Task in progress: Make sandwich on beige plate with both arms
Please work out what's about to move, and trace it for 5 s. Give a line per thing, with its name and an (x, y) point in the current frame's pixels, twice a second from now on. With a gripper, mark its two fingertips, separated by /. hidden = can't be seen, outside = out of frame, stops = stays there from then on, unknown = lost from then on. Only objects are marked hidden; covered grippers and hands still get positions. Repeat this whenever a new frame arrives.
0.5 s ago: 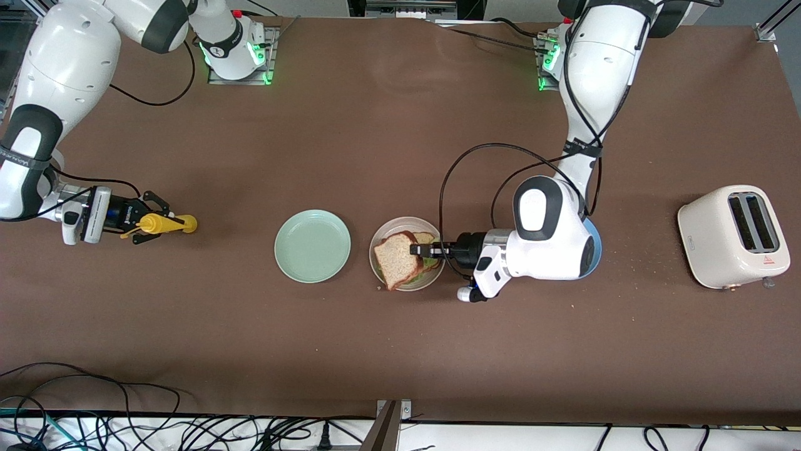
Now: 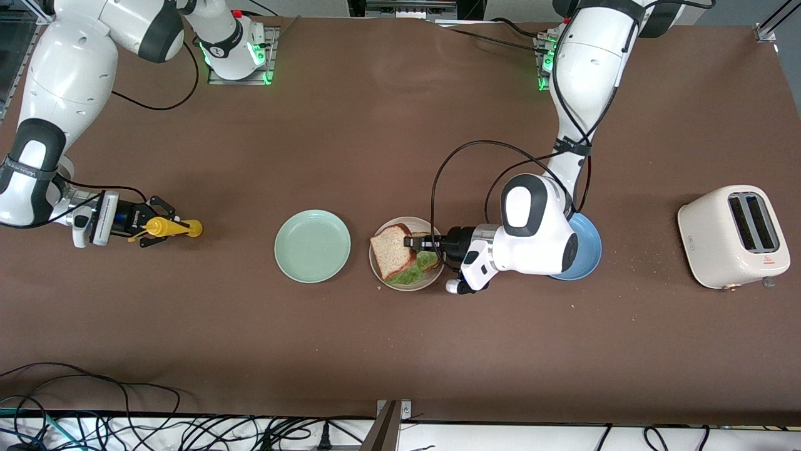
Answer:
robot's left gripper: (404, 241)/(406, 241) (404, 239)/(406, 239) (413, 243)/(422, 243) (426, 248)/(449, 249) (466, 247)/(493, 252) (523, 246)/(551, 249) (574, 235)/(608, 237) (608, 228)/(646, 230) (633, 222)/(674, 222) (649, 213)/(691, 213) (662, 211)/(705, 210)
robot's right gripper: (188, 232)/(190, 227) (182, 240)/(184, 235) (183, 242)/(185, 233) (171, 254)/(180, 223) (136, 243)/(147, 212) (98, 235)/(110, 203) (74, 227)/(87, 197) (61, 219)/(80, 200) (74, 195)/(111, 189) (45, 204)/(96, 203) (56, 205)/(105, 204)

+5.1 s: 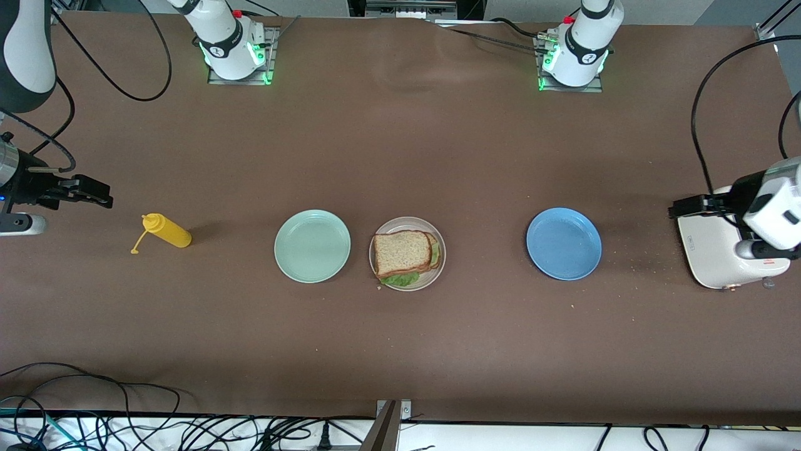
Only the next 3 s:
robot's left gripper: (670, 213)/(714, 211) (699, 205)/(745, 206) (687, 192)/(736, 195) (685, 186)/(736, 191) stops
robot's right gripper: (58, 206)/(107, 204) (41, 205)/(92, 203) (40, 198)/(92, 195) (47, 196)/(98, 193) (46, 200)/(97, 197) (52, 200)/(102, 200) (57, 200)/(105, 201)

